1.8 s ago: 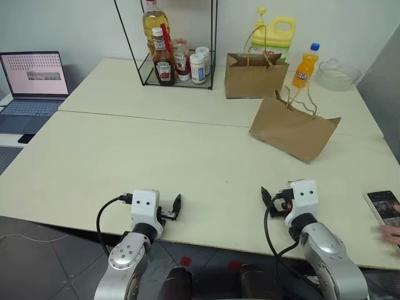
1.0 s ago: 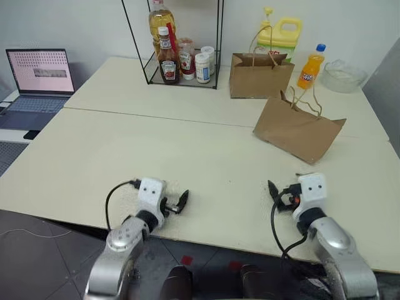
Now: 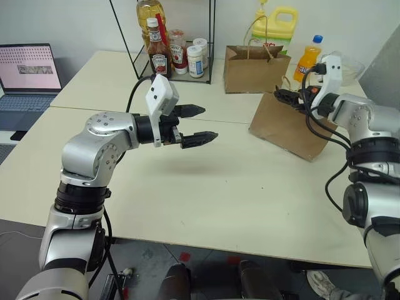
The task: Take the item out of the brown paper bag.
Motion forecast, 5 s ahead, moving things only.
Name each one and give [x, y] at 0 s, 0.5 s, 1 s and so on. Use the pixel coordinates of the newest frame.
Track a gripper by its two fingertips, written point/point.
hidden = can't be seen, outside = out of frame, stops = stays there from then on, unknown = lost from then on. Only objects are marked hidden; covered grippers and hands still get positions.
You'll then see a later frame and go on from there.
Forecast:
brown paper bag: [293, 127] [292, 125] [291, 124] [292, 123] [282, 119] [273, 114] [249, 118] [223, 136] [219, 138] stops
left gripper: [218, 134]/[206, 110] [214, 133]/[200, 109] [214, 133]/[200, 109] [217, 133]/[203, 108] [215, 136]/[201, 112] [214, 140]/[199, 115] [207, 142]/[191, 119] [194, 149]/[174, 128] [187, 150]/[168, 129] [177, 100]/[155, 82] [193, 96]/[168, 83]
right gripper: [274, 92]/[284, 89] [274, 88]/[279, 85] [276, 85]/[278, 83] [278, 85]/[281, 82] [272, 82]/[275, 80] [267, 79]/[269, 77] [244, 84]/[247, 82] [209, 104]/[211, 102] [208, 113]/[215, 101] [238, 122]/[253, 104] [249, 167]/[272, 155]

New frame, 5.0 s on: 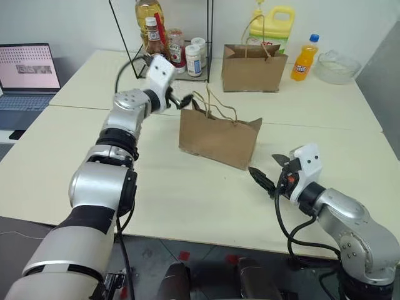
brown paper bag: [219, 138] [213, 149] [207, 172] [204, 181] [204, 181] [204, 181] [204, 181] [204, 181] [205, 180] stops
left gripper: [193, 96]/[168, 83] [188, 139]/[181, 116] [174, 169]/[176, 139] [175, 205]/[186, 172] [179, 202]/[190, 170] [176, 211]/[189, 179] [170, 210]/[183, 178] [178, 218]/[192, 185] [192, 202]/[196, 193] [197, 190]/[198, 188] [199, 184]/[200, 181]
right gripper: [249, 167]/[272, 155] [271, 152]/[294, 143] [265, 159]/[286, 147] [259, 197]/[272, 176] [258, 207]/[269, 183] [259, 211]/[269, 187] [260, 214]/[269, 190] [260, 216]/[270, 192] [262, 219]/[270, 191] [254, 237]/[253, 211] [240, 246]/[236, 223]

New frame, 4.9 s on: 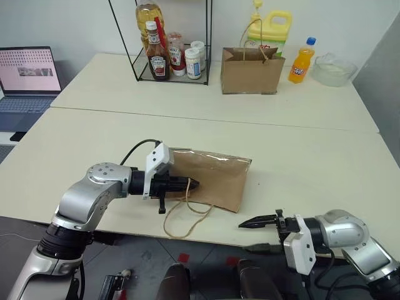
brown paper bag: [206, 178] [207, 175] [208, 172] [208, 172] [208, 172] [208, 172] [207, 171] [205, 170] [206, 169] [209, 168] [211, 167]
left gripper: [198, 185]/[199, 182] [201, 180]/[202, 177] [204, 174]/[205, 172] [205, 172]/[206, 170] [206, 171]/[207, 169] [206, 170]/[207, 168] [205, 169]/[206, 167] [204, 169]/[206, 167] [205, 168]/[206, 166] [205, 162]/[207, 159] [205, 156]/[206, 153]
right gripper: [242, 248]/[238, 226] [230, 238]/[227, 214] [217, 228]/[216, 202] [209, 220]/[209, 202] [207, 219]/[206, 213] [208, 217]/[208, 213] [206, 217]/[204, 211] [205, 218]/[204, 214] [207, 219]/[207, 216] [211, 215]/[212, 212] [217, 210]/[215, 203]

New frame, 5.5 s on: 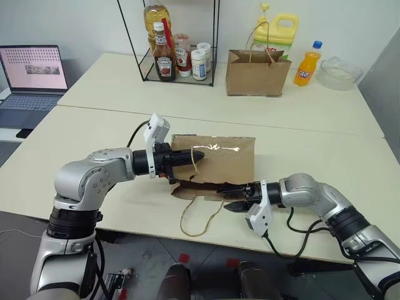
brown paper bag: [213, 165] [209, 163] [207, 162] [210, 160] [213, 156] [216, 153] [217, 153] [217, 154] [218, 153] [219, 155] [221, 159]
left gripper: [204, 156]/[204, 154] [204, 157]/[204, 155] [203, 158]/[203, 156] [201, 126]/[201, 123] [204, 97]/[202, 94] [206, 95]/[205, 92] [207, 93]/[206, 91] [207, 93]/[206, 91] [209, 93]/[207, 90] [211, 95]/[209, 92] [213, 97]/[211, 94]
right gripper: [224, 207]/[217, 192] [215, 202]/[210, 194] [210, 200]/[208, 196] [215, 202]/[214, 199] [219, 201]/[218, 199] [228, 194]/[227, 190] [236, 199]/[238, 182] [226, 176]/[233, 152] [208, 164]/[217, 147] [205, 166]/[211, 150] [210, 175]/[211, 153]

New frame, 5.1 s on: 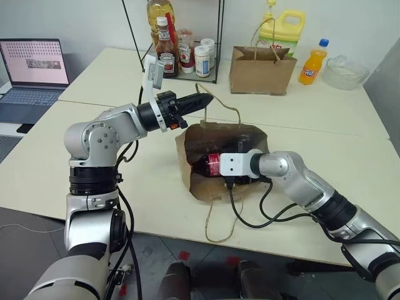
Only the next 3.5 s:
brown paper bag: [222, 160] [220, 154] [219, 147] [218, 142] [218, 143] [218, 141] [208, 137] [202, 139]
cola bottle with red cap: [218, 164] [226, 159] [237, 153] [287, 135] [308, 150] [303, 163] stops
left gripper: [213, 97]/[212, 95] [211, 95]/[210, 93] [208, 93]/[206, 90] [208, 95]/[207, 93] [211, 100]/[210, 97] [206, 95]/[205, 92] [191, 82]/[184, 79] [159, 129]/[134, 120]
right gripper: [211, 176]/[211, 153] [222, 174]/[226, 148] [235, 172]/[245, 142] [281, 151]/[299, 128] [302, 163]/[320, 144] [282, 150]/[303, 132] [268, 159]/[292, 146] [259, 168]/[284, 160]

